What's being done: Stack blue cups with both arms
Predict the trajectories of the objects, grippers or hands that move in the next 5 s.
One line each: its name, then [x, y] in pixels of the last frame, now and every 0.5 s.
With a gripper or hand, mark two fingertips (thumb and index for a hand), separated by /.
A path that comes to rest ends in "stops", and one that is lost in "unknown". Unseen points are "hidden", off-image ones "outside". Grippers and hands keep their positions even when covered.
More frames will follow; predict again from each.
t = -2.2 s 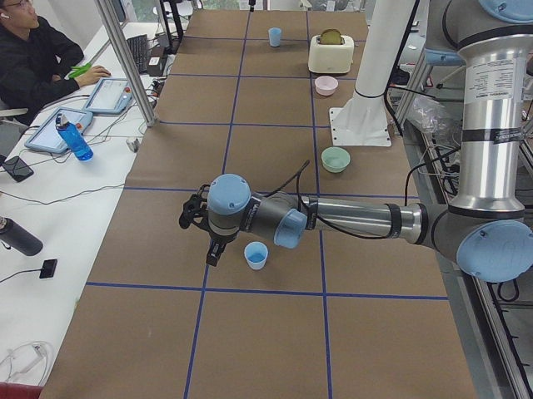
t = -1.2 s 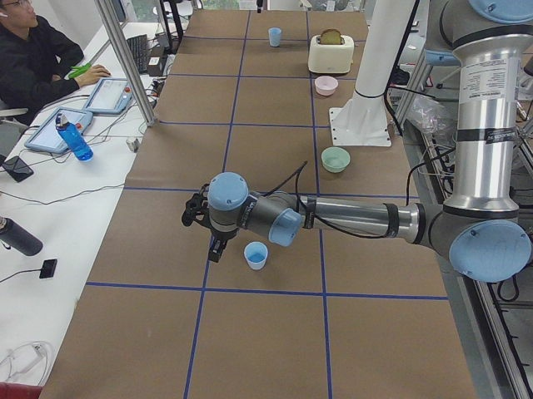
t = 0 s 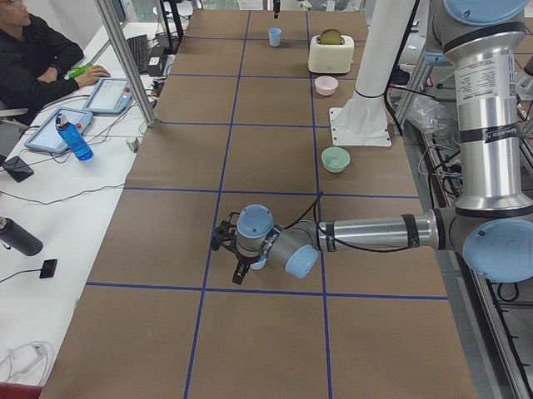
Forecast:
light blue cup: [256, 255] [256, 255] [256, 255] [256, 255] [256, 255] [255, 252] [253, 243] [250, 228] [246, 203] [244, 183] [243, 169]
hand (person's left, gesturing) on the left: [43, 76]/[37, 80] [34, 41]/[28, 38] [27, 18]/[22, 11] stops
robot's left gripper: [240, 278]/[251, 254] [242, 279]/[253, 255] [242, 277]/[253, 254] [243, 277]/[253, 254] [246, 271]/[252, 259] [248, 267]/[250, 261] [248, 259]/[248, 259] [245, 234]/[246, 234] [241, 204]/[241, 204] [237, 188]/[238, 187] [238, 175]/[238, 174]
robot's right gripper: [276, 19]/[275, 12] [276, 21]/[275, 14] [277, 23]/[276, 16] [278, 24]/[276, 17] [277, 24]/[276, 17] [277, 24]/[276, 17] [277, 24]/[275, 18] [276, 28]/[275, 21] [274, 32]/[273, 25] [274, 33]/[273, 26] [272, 33]/[272, 31]

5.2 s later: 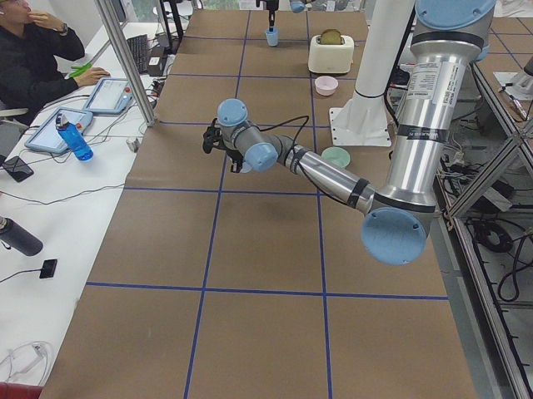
light blue cup: [243, 162] [256, 142] [268, 121] [271, 117] stops
light blue cup: [272, 37] [262, 31] [251, 24] [245, 22] [241, 20] [236, 19] [235, 18] [235, 22] [234, 28] [240, 42] [248, 59]
robot's left gripper: [240, 168]/[240, 168] [248, 147]/[248, 147] [268, 126]/[268, 126] [277, 121]/[277, 120] [276, 120]/[275, 119] [273, 122]/[273, 121] [272, 123]/[272, 122] [273, 124]/[272, 117] [266, 123]/[267, 107] [238, 134]/[242, 115] [212, 165]/[219, 144]
robot's right gripper: [271, 32]/[271, 32] [265, 28]/[265, 28] [251, 19]/[251, 19] [239, 16]/[239, 15] [235, 14]/[235, 14] [235, 14]/[235, 13] [235, 13]/[235, 13] [235, 13]/[235, 13] [235, 19]/[235, 19] [238, 39]/[238, 39] [249, 54]/[249, 54]

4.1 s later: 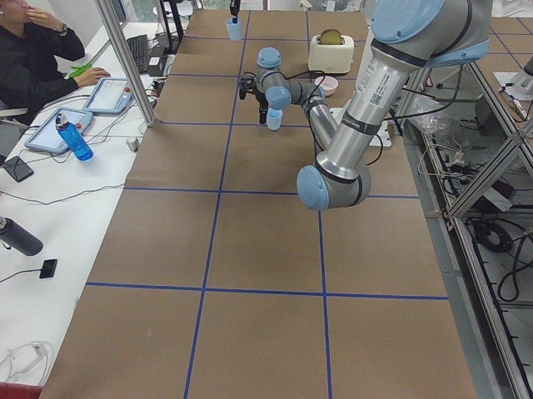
light blue cup: [234, 29] [242, 46] [250, 62] [261, 75] [266, 86] [269, 94] [272, 98] [275, 102] [275, 104] stops
robot's left gripper: [261, 124]/[263, 108] [229, 141]/[234, 122] [209, 171]/[217, 150] [201, 192]/[211, 169] [196, 207]/[208, 183] [193, 214]/[205, 189] stops
robot's right gripper: [235, 24]/[235, 24] [240, 43]/[241, 43] [253, 58]/[253, 58] [263, 71]/[264, 71] [269, 82]/[269, 81] [272, 89]/[272, 89] [275, 93]/[276, 93] [277, 96]/[277, 95] [277, 98]/[278, 98] stops

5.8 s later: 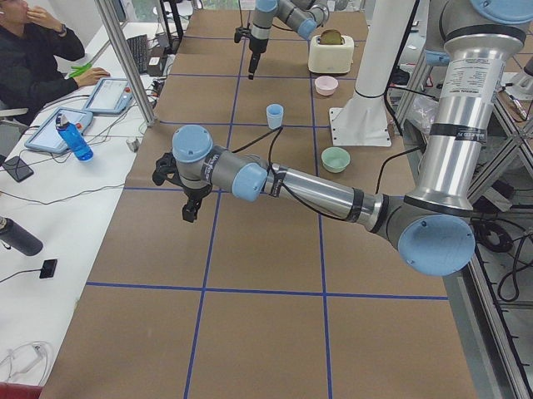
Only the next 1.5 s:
robot's left gripper: [194, 217]/[206, 192] [195, 223]/[208, 197] [195, 238]/[209, 212] [200, 259]/[215, 231]
robot's right gripper: [251, 80]/[254, 71] [237, 47]/[239, 37] [240, 14]/[239, 6] [248, 5]/outside

